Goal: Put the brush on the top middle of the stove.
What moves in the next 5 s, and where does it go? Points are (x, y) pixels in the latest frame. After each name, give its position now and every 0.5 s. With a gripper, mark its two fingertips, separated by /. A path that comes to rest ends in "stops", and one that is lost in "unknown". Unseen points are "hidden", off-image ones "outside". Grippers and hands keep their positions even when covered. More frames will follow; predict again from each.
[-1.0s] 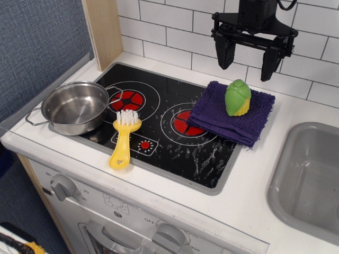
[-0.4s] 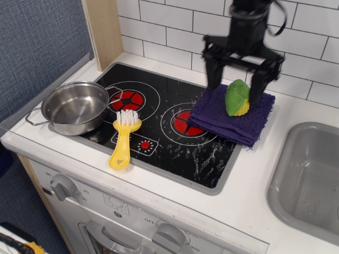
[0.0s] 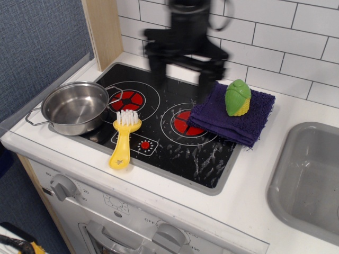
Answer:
yellow brush with white bristles: (124, 139) (124, 139) (124, 139) (124, 139) (124, 139) (141, 110) (177, 81) (181, 88) (180, 91) stops
black robot gripper: (158, 90)/(200, 103) (105, 137)/(146, 145) (93, 156)/(133, 160) (101, 153)/(134, 157) (114, 151)/(133, 155) (130, 122)/(150, 126) (167, 94)/(185, 98) (171, 99)/(190, 104) (168, 97)/(195, 105) (161, 86)/(195, 99) (162, 85)/(195, 98)

